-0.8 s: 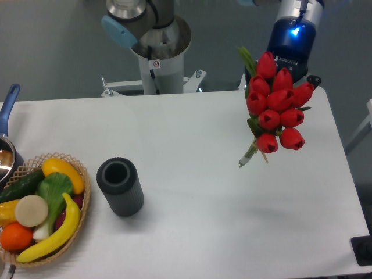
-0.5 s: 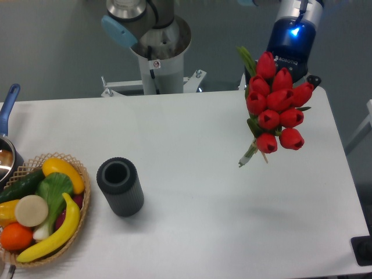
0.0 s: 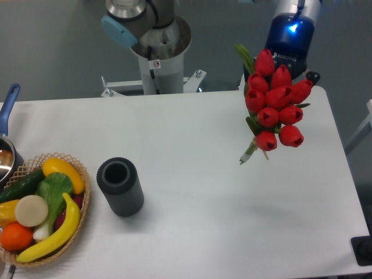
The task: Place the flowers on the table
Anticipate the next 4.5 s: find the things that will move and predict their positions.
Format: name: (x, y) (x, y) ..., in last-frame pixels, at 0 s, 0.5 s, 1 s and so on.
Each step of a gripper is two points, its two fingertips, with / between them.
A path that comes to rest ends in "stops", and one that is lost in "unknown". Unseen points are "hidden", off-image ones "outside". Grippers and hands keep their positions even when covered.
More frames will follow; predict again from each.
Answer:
bouquet of red tulips: (275, 105) (269, 108) (244, 144) (229, 159) (215, 173) (205, 182) (200, 186) (197, 185) stops
gripper: (278, 122)/(256, 116) (277, 118)/(256, 115) (261, 137)/(242, 136) (246, 152)/(231, 150) (234, 163)/(222, 159) (220, 176)/(209, 170) (217, 182)/(205, 175) (236, 184)/(208, 171) (272, 151)/(238, 140) (283, 108)/(252, 93)

